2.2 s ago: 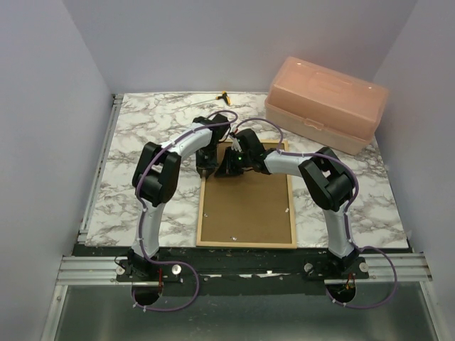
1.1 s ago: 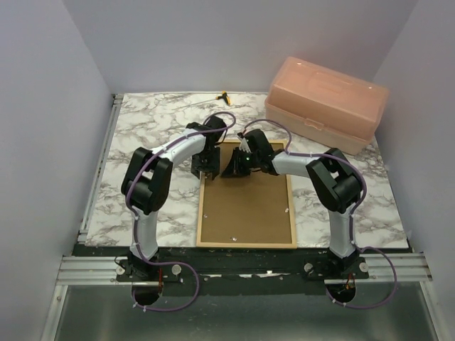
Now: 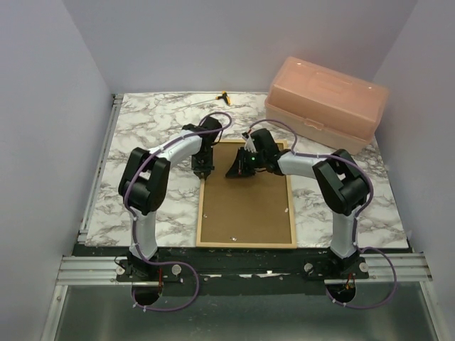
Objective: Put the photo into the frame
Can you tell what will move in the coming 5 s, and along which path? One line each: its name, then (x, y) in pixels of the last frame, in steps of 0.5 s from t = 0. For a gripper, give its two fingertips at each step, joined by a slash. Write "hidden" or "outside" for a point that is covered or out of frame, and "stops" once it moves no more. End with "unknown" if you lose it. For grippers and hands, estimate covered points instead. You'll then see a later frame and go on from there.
green wooden picture frame: (247, 193) (247, 193) (250, 193) (242, 192) (238, 192) (235, 194) (226, 201) (225, 200) (228, 196) stops
robot's left gripper: (202, 178)/(204, 178) (201, 193)/(212, 191) (207, 208)/(217, 205) (214, 230)/(225, 228) (218, 237)/(239, 234) (208, 196)/(231, 196) (205, 195)/(230, 195) (186, 193)/(209, 187) (167, 200)/(187, 190) stops
robot's right gripper: (227, 176)/(227, 176) (262, 162)/(278, 168) (276, 188)/(295, 194) (247, 158)/(267, 159) (258, 157)/(280, 158) (279, 208)/(300, 213) (285, 211)/(287, 212) (285, 190)/(286, 190) (282, 176)/(300, 179) (278, 198)/(295, 201) (283, 202)/(289, 203)

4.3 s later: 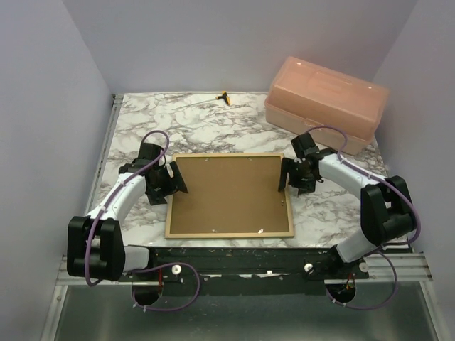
green wooden picture frame: (229, 195) (229, 195) (229, 195) (229, 195) (229, 195) (228, 195) (228, 195) (228, 195) (228, 195) (243, 195) (247, 195)
robot's left gripper: (167, 201)/(187, 191) (168, 200)/(187, 190) (168, 201)/(187, 191) (168, 201)/(187, 191) (167, 201)/(186, 191) (167, 201)/(186, 191) (166, 199)/(185, 189) (156, 192)/(177, 182) (164, 194)/(184, 186) (187, 197)/(205, 191) (180, 189)/(197, 184)
robot's right gripper: (280, 189)/(298, 193) (279, 202)/(290, 203) (283, 202)/(289, 202) (284, 202)/(290, 201) (281, 201)/(291, 200) (280, 200)/(289, 200) (287, 199)/(287, 199) (280, 192)/(291, 192) (278, 192)/(293, 194) (283, 190)/(297, 195) (284, 190)/(298, 195)

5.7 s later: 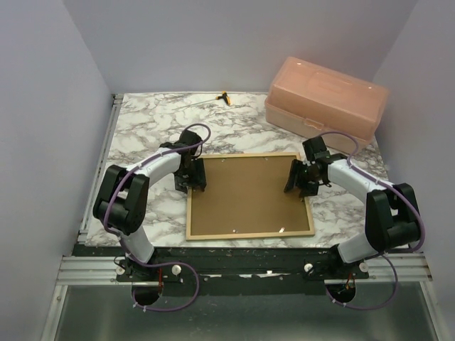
green wooden picture frame: (248, 195) (253, 196) (259, 197) (261, 197) (260, 198) (260, 198) (260, 198) (252, 193) (237, 185) (232, 185) (232, 185)
robot's left gripper: (189, 192)/(203, 189) (199, 195)/(213, 192) (201, 192)/(206, 191) (202, 191)/(204, 191) (200, 192)/(205, 191) (195, 194)/(212, 191) (198, 212)/(216, 207) (198, 203)/(215, 197) (177, 181)/(200, 174) (182, 182)/(207, 182) (203, 189)/(227, 196)
robot's right gripper: (286, 190)/(300, 195) (291, 188)/(305, 194) (290, 188)/(304, 194) (289, 188)/(303, 194) (289, 188)/(303, 194) (297, 181)/(311, 190) (308, 182)/(324, 195) (301, 187)/(317, 201) (278, 187)/(294, 199) (277, 201)/(297, 210) (283, 223)/(291, 227)

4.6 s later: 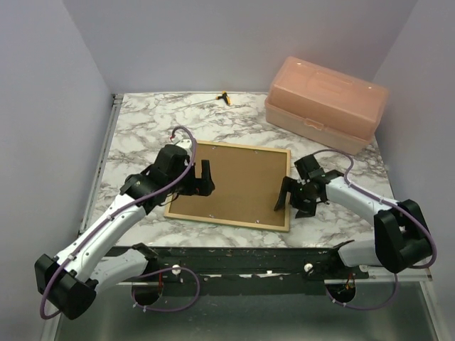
green wooden picture frame: (232, 185) (232, 185) (232, 181) (231, 177) (231, 174) (228, 175) (226, 175) (221, 174) (214, 172) (211, 170) (210, 170)
robot's left gripper: (188, 184)/(213, 186) (206, 189)/(230, 197) (220, 197)/(240, 214) (234, 205)/(247, 231) (236, 202)/(243, 226) (241, 197)/(245, 213) (242, 200)/(243, 206) (239, 197)/(240, 203) (228, 190)/(230, 196) (225, 190)/(227, 196) (224, 188)/(227, 194)
robot's right gripper: (276, 208)/(295, 216) (284, 224)/(288, 226) (287, 223)/(288, 223) (286, 215)/(288, 216) (286, 210)/(287, 210) (285, 210)/(286, 211) (283, 205)/(287, 207) (279, 171)/(299, 178) (289, 168)/(309, 157) (277, 205)/(281, 174) (266, 203)/(266, 174)

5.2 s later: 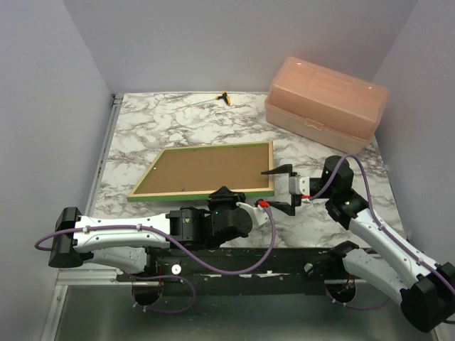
green wooden picture frame: (210, 170) (209, 170) (205, 172) (202, 171) (199, 169) (196, 168) (195, 162) (196, 162) (201, 166) (203, 170) (203, 171)
robot's left gripper: (224, 188)/(227, 194) (224, 188)/(226, 194) (222, 186)/(225, 192) (220, 176)/(230, 194) (215, 163)/(234, 189) (212, 152)/(237, 177) (205, 151)/(232, 173) (204, 160)/(231, 177) (210, 185)/(235, 192) (211, 190)/(234, 190) (206, 180)/(229, 181)
robot's right gripper: (262, 202)/(261, 175) (257, 194)/(256, 178) (255, 192)/(254, 181) (254, 191)/(254, 182) (253, 186)/(252, 177) (251, 178)/(250, 170) (248, 164)/(249, 158) (249, 159)/(252, 158) (255, 170)/(259, 171) (261, 177)/(265, 180) (256, 176)/(262, 183)

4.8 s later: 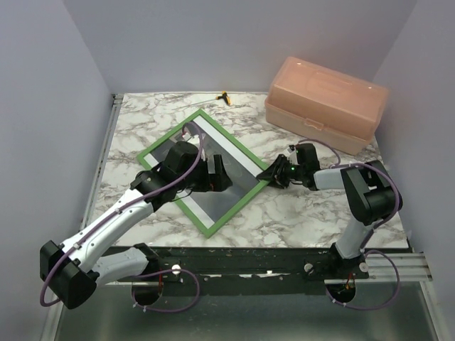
green wooden picture frame: (203, 171) (203, 171) (204, 169) (204, 169) (204, 169) (206, 169) (212, 177) (225, 190) (226, 189) stops
robot's left gripper: (208, 182)/(231, 182) (203, 180)/(226, 180) (186, 188)/(212, 186) (174, 202)/(198, 195) (178, 207)/(194, 194) (183, 201)/(198, 189) (173, 199)/(192, 190) (180, 181)/(201, 176) (178, 175)/(202, 171) (171, 185)/(196, 179) (181, 226)/(201, 215)
robot's right gripper: (258, 179)/(263, 183) (253, 170)/(263, 182) (256, 170)/(271, 180) (264, 169)/(283, 177) (259, 159)/(276, 166) (252, 169)/(270, 171) (248, 211)/(268, 208) (229, 256)/(251, 253) (228, 253)/(251, 249) (233, 204)/(255, 202) (240, 146)/(261, 146)

